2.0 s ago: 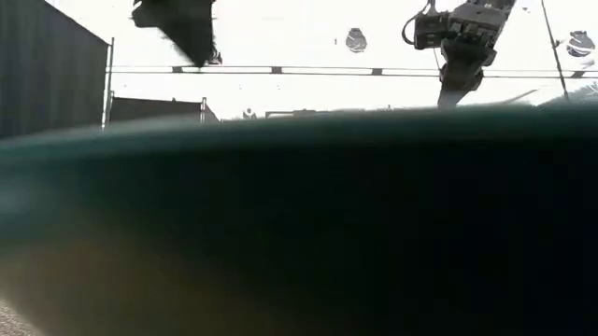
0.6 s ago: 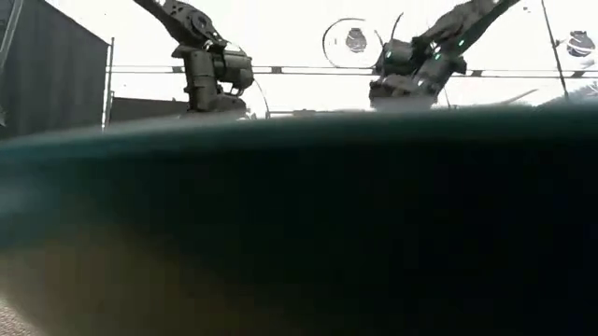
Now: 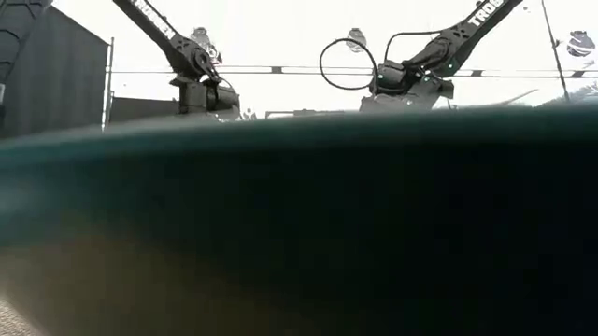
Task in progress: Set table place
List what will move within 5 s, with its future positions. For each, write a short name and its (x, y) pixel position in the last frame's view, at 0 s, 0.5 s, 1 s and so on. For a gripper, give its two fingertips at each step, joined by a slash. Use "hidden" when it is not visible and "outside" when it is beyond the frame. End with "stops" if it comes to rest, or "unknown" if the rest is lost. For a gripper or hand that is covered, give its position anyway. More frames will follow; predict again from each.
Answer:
left gripper: (202, 182)/(211, 177) (188, 182)/(197, 177) (193, 187)/(203, 183) (201, 192)/(208, 188) (204, 193)/(211, 190) (206, 193)/(213, 190) (208, 193)/(215, 190) (209, 194)/(215, 191) (211, 197)/(217, 194) (222, 196)/(227, 194) (263, 176)/(269, 173)

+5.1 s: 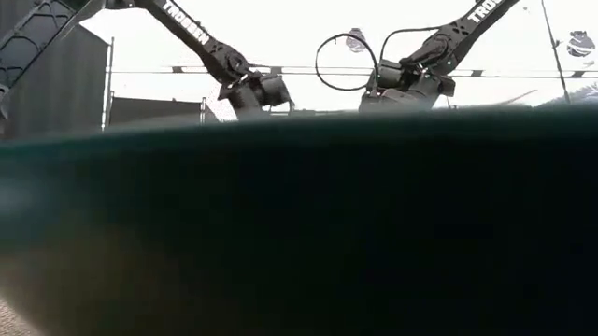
left gripper: (273, 171)/(278, 168) (249, 168)/(255, 165) (238, 179)/(244, 176) (235, 186)/(241, 183) (234, 189)/(241, 186) (240, 175)/(248, 171) (246, 161)/(254, 157) outside outside outside (5, 163)/(22, 159)
right gripper: (364, 172)/(359, 168) (365, 172)/(360, 168) (364, 172)/(359, 168) (363, 171)/(357, 167) (362, 169)/(357, 165) (367, 165)/(360, 162) (371, 161)/(363, 158) outside outside outside outside

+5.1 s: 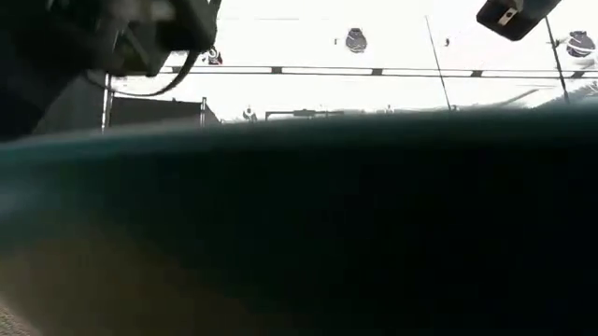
left gripper: (5, 163)/(22, 159) (0, 203)/(10, 198) (0, 215)/(18, 209) (58, 174)/(78, 167) (191, 77)/(205, 70) (213, 101)/(226, 95) (165, 162)/(179, 157) (134, 180)/(149, 175) (122, 190)/(143, 184) (166, 161)/(186, 154) (212, 116)/(224, 111)
right gripper: outside outside outside outside outside (484, 50)/(477, 47) (481, 52)/(474, 48) (478, 52)/(471, 49) (478, 52)/(471, 49) (478, 52)/(471, 49) (448, 71)/(442, 67)

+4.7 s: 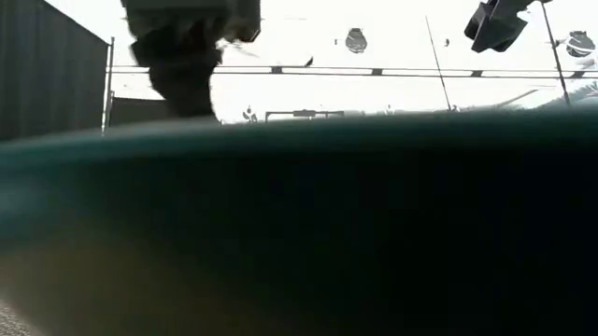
left gripper: (197, 137)/(214, 131) (222, 101)/(231, 97) (237, 109)/(244, 106) (249, 128)/(257, 125) (253, 131)/(260, 127) (256, 129)/(263, 125) (256, 129)/(263, 125) (255, 129)/(263, 125) (255, 129)/(263, 125) (254, 116)/(260, 112) (250, 91)/(256, 86)
right gripper: (478, 52)/(471, 49) (429, 83)/(423, 79) (387, 124)/(381, 120) (348, 168)/(341, 165) (339, 179)/(332, 176) (340, 181)/(334, 178) (337, 183)/(332, 180) (336, 184)/(331, 181) (336, 183)/(332, 181) (346, 175)/(341, 172) (373, 164)/(368, 161)

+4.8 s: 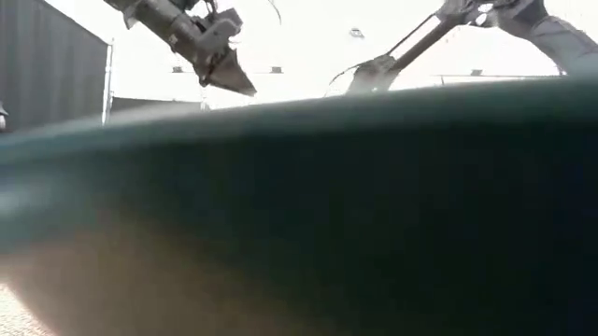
left gripper: (251, 96)/(257, 91) (248, 83)/(255, 77) (248, 80)/(254, 74) (249, 79)/(254, 73) (249, 78)/(255, 72) (249, 78)/(254, 72) (246, 82)/(252, 74) (243, 81)/(249, 74) (238, 79)/(245, 72) (234, 69)/(239, 61) (232, 62)/(235, 54)
right gripper: (358, 162)/(353, 160) (396, 165)/(391, 162) (381, 176)/(376, 172) (363, 190)/(357, 187) (352, 186)/(347, 182) (370, 196)/(364, 192) (373, 197)/(365, 192) (385, 192)/(376, 188) (402, 185)/(392, 180) (449, 188)/(438, 183) (509, 191)/(495, 185)

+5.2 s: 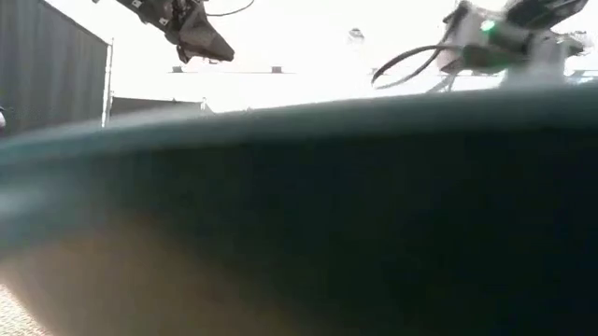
left gripper: (231, 62)/(235, 53) (229, 62)/(233, 53) (226, 62)/(231, 52) (223, 62)/(228, 53) (220, 63)/(225, 54) (221, 63)/(225, 53) (221, 63)/(225, 53) (228, 53)/(232, 42) (241, 35)/(242, 23) (253, 18)/(253, 5) (259, 22)/(259, 9)
right gripper: (532, 189)/(517, 184) outside outside outside outside outside outside outside outside (501, 170)/(490, 165) (473, 178)/(462, 173)

